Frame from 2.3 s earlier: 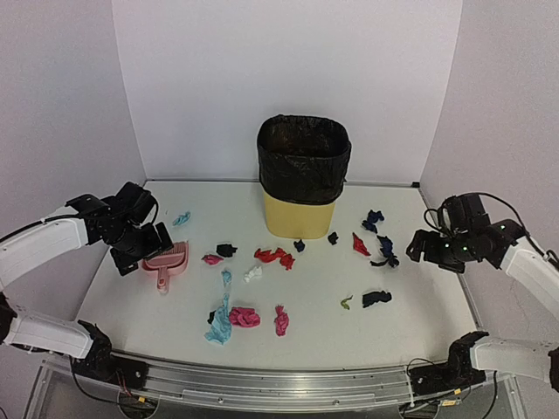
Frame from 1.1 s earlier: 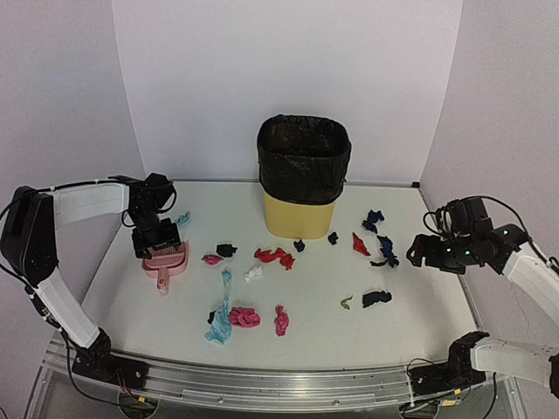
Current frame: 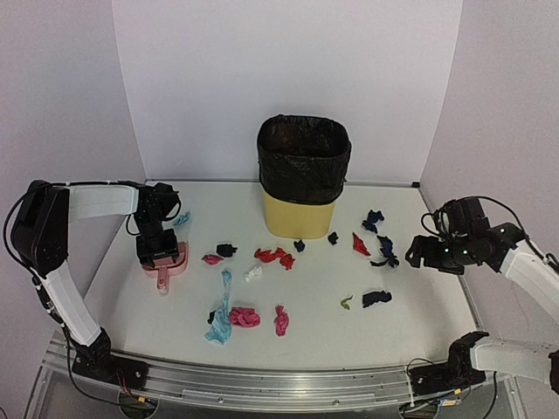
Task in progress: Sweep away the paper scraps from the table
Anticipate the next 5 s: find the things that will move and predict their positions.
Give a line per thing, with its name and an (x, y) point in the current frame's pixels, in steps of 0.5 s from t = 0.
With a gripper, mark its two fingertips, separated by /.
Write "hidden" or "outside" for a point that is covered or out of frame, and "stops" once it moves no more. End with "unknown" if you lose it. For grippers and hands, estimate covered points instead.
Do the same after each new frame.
pink hand brush: (165, 261) (165, 261) (165, 261) (165, 260) (164, 258) (179, 212) (224, 211) (299, 277) (315, 284) (322, 276) (327, 255)
robot's left gripper: (154, 266)/(174, 261) (154, 268)/(173, 265) (156, 269)/(174, 265) (159, 270)/(171, 268) (162, 268)/(168, 267) (156, 242)/(163, 241) (223, 214)/(229, 217) (276, 290)/(279, 298) (288, 288)/(291, 295) (292, 281)/(295, 291) (247, 240)/(276, 268)
robot's right gripper: (408, 256)/(438, 261) (408, 256)/(438, 261) (408, 256)/(438, 261) (408, 255)/(438, 261) (409, 256)/(440, 261) (409, 254)/(439, 260) (381, 238)/(397, 251) (346, 229)/(354, 252) (325, 261)/(336, 280) (322, 274)/(322, 274) (331, 253)/(331, 253)

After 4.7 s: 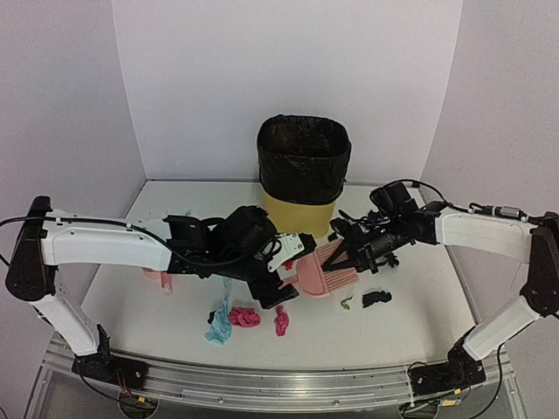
pink hand brush: (323, 271) (330, 242) (328, 209) (327, 207) (327, 206) (326, 207) (303, 216) (229, 203) (172, 196) (174, 201) (170, 194)
robot's left gripper: (279, 260)/(296, 295) (215, 226)/(243, 224) (257, 227)/(273, 218) (275, 207)/(281, 198) (280, 195)/(280, 192) (280, 194)/(280, 193) (250, 196)/(251, 195) (212, 187)/(214, 187) (157, 174)/(159, 174) (178, 188)/(179, 189) (172, 180)/(173, 181)
robot's right gripper: (324, 269)/(324, 269) (335, 238)/(335, 238) (334, 207)/(334, 207) (334, 206)/(334, 206) (335, 206)/(335, 206) (335, 206)/(335, 206) (346, 205)/(341, 230) (362, 232)/(370, 248) (368, 238)/(380, 247) (368, 235)/(379, 242) (372, 239)/(383, 243)

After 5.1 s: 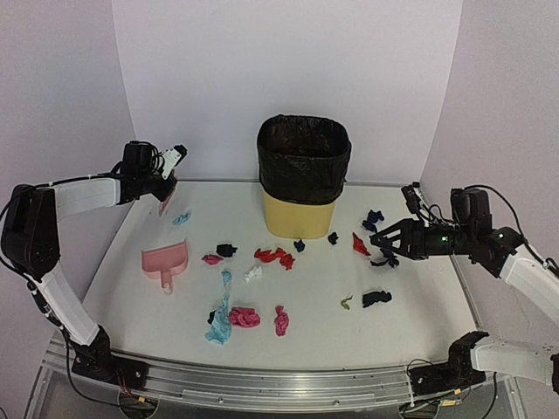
pink hand brush: (168, 191) (182, 207) (212, 219) (227, 240) (207, 245) (196, 260) (214, 269) (246, 269) (241, 269) (193, 288) (199, 306)
light blue paper scrap: (182, 218) (189, 221) (217, 234) (240, 254) (244, 258) (245, 260) (245, 260) hidden (268, 253) (268, 253) hidden
small magenta paper scrap: (211, 259) (211, 259) (211, 261) (209, 268) (208, 271) (209, 272) (222, 274) (262, 278) (289, 278) stops
black paper scrap: (226, 251) (226, 251) (228, 255) (235, 268) (238, 274) (239, 277) (242, 277) (279, 279) (307, 281) stops
red paper scrap: (274, 257) (274, 257) (274, 257) (275, 257) (276, 257) (276, 257) (276, 257) (281, 255) (289, 251) stops
white paper scrap: (253, 273) (253, 273) (253, 273) (253, 273) (254, 273) (254, 273) (257, 273) (291, 274) (320, 273) stops
small light blue paper scrap: (226, 278) (226, 278) (226, 278) (226, 280) (227, 285) (227, 287) (229, 288) (258, 294) (279, 298) stops
robot's left gripper: (171, 178)/(172, 179) (184, 193)/(185, 194) (215, 200)/(217, 201) (238, 224)/(239, 226) (214, 217)/(215, 218) (201, 235)/(202, 236) (225, 244)/(227, 245) (276, 239)/(278, 240) (248, 235)/(251, 236) (198, 251)/(200, 252) (197, 281)/(199, 282)
robot's right gripper: (372, 239)/(384, 243) (375, 241)/(386, 244) (380, 241)/(391, 243) (385, 244)/(395, 245) (385, 247)/(395, 248) (385, 249)/(395, 251) (387, 250)/(397, 251) (389, 252)/(399, 252) (388, 254)/(398, 254) (383, 256)/(395, 258) (384, 256)/(395, 258)

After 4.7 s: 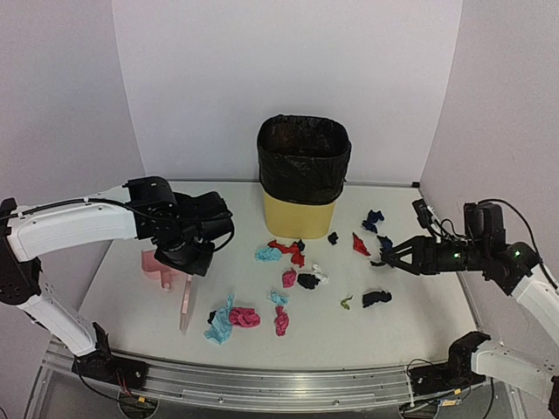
pink hand brush: (187, 297) (205, 311) (237, 311) (274, 296) (265, 282) (239, 244) hidden hidden (291, 247) (305, 259) (309, 249)
light blue paper scrap: (268, 253) hidden hidden hidden hidden (268, 253) hidden hidden hidden hidden (293, 282)
small magenta paper scrap: (289, 278) (289, 278) (289, 278) hidden (303, 271) (303, 271) (303, 271) (303, 271) (304, 272) hidden (315, 291)
black paper scrap: (307, 281) (307, 281) (308, 281) (312, 279) (321, 274) (321, 274) (321, 274) (321, 274) (321, 274) (331, 288) (338, 297)
red paper scrap: (289, 251) (289, 251) (289, 251) hidden hidden (289, 251) (290, 252) (292, 253) hidden (321, 278) (321, 278)
white paper scrap: (320, 273) (320, 273) (320, 273) (321, 271) (323, 264) (323, 264) (323, 264) (323, 264) (323, 264) (335, 274) (342, 282)
small light blue paper scrap: (279, 298) (279, 298) (289, 294) (308, 287) (318, 284) (318, 284) (318, 284) (318, 284) (318, 284) (325, 296) (329, 305)
large light blue paper scrap: (220, 324) (225, 325) (250, 318) (291, 304) (300, 301) (300, 301) (300, 301) (300, 301) (300, 301) (299, 310) (299, 315)
small black paper scrap: (212, 317) hidden hidden (284, 294) (292, 292) (292, 292) (292, 292) (292, 292) (292, 292) (293, 296) (293, 298)
large magenta paper scrap: (244, 317) (245, 317) (267, 310) (306, 298) (315, 295) (315, 295) (315, 295) (315, 295) (315, 295) (317, 305) (318, 312)
elongated magenta paper scrap: (281, 321) (281, 321) (295, 315) (322, 305) (333, 304) (333, 304) (333, 304) (333, 304) (333, 304) (333, 315) (334, 323)
small navy paper scrap: (300, 245) (300, 245) (300, 245) hidden hidden (300, 245) hidden hidden (309, 251) (324, 265) (333, 273)
robot's left gripper: (192, 264)/(194, 264) (204, 284)/(206, 285) (242, 281)/(245, 281) (284, 263)/(287, 263) (266, 254)/(268, 255) (246, 218)/(248, 219) (264, 222)/(265, 223) (276, 236)/(276, 239) (286, 245)/(286, 247) (312, 276)/(311, 278) (312, 252)/(312, 254)

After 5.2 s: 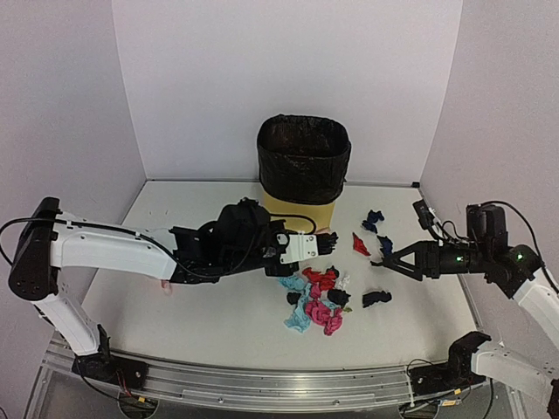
pink hand brush: (306, 238) (311, 282) (312, 308) (312, 316) (312, 325) (321, 314) (321, 288) (320, 242) (315, 221) (311, 222) (313, 228)
robot's left gripper: (309, 241)/(310, 244) (306, 270)/(306, 272) (308, 288)/(308, 290) (308, 288)/(308, 290) (306, 298)/(306, 300) (315, 281)/(315, 283) (290, 240)/(306, 277) (282, 234)/(304, 253) (291, 228)/(302, 235) (306, 246)/(307, 247) (312, 257)/(313, 258)
robot's right gripper: (385, 261)/(394, 259) (376, 258)/(379, 249) (344, 299)/(333, 280) (342, 321)/(329, 303) (347, 314)/(335, 290) (330, 315)/(328, 309) (327, 290)/(327, 289) (326, 233)/(327, 232) (325, 217)/(325, 217) (321, 219)/(321, 219) (322, 225)/(323, 225)

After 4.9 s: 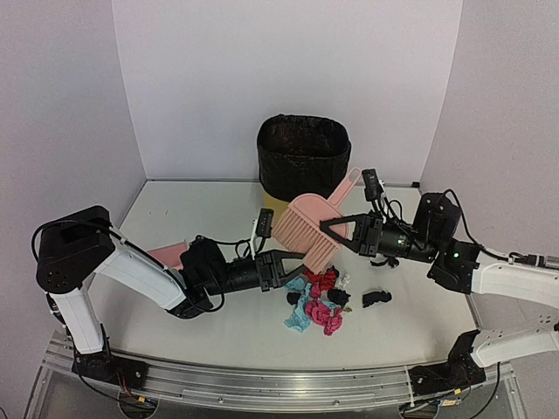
pink hand brush: (313, 228) (313, 229) (313, 229) (314, 224) (306, 242) (299, 267) (299, 283) (305, 283) stops
robot's left gripper: (311, 257)/(312, 258) (313, 255)/(314, 257) (320, 252)/(320, 252) (322, 248)/(322, 248) (308, 247)/(308, 247) (286, 296)/(286, 297) (287, 303)/(287, 304) (297, 302)/(297, 303) (296, 301)/(296, 302) (293, 302)/(293, 302) (293, 300)/(291, 307)
robot's right gripper: (322, 225)/(322, 225) (322, 226)/(322, 226) (321, 228)/(322, 228) (323, 231)/(326, 230) (346, 246)/(359, 235) (357, 274)/(363, 253) (342, 280)/(341, 267) (342, 279)/(341, 273) (347, 278)/(345, 272) (347, 281)/(346, 276) (346, 280)/(345, 280)

